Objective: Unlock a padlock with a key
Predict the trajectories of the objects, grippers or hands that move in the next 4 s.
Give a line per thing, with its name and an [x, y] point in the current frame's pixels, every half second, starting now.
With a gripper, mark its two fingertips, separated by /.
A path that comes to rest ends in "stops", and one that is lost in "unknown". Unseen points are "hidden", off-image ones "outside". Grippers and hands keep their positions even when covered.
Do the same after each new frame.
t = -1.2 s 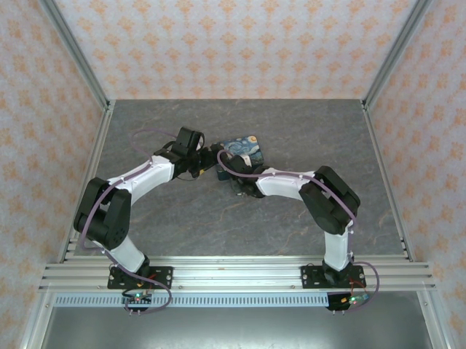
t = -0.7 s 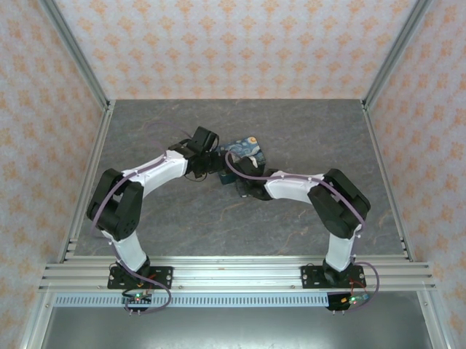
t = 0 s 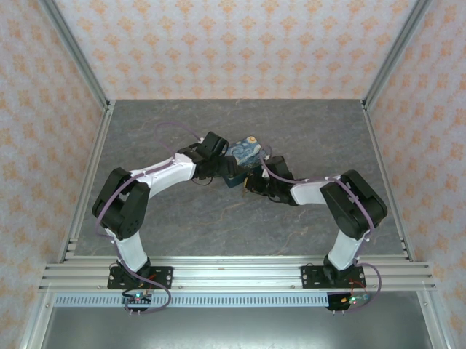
small blue padlock with key: [248, 185] [252, 180] [262, 171] [273, 176] [280, 182] [283, 185] stops
robot's left gripper: [215, 172]/[236, 168] [220, 170]/[239, 167] [225, 167]/[243, 164] [226, 167]/[244, 164] [221, 173]/[242, 170] [179, 147]/[204, 141] [123, 156]/[152, 149] [121, 168]/[147, 160] [140, 164]/[165, 161]
robot's right gripper: [244, 185]/[246, 185] [248, 177]/[251, 178] [260, 168]/[262, 169] [265, 171]/[267, 172] [276, 184]/[285, 188] [289, 153]/[311, 163] [325, 147]/[351, 156] [318, 163]/[343, 167] [315, 161]/[340, 163]

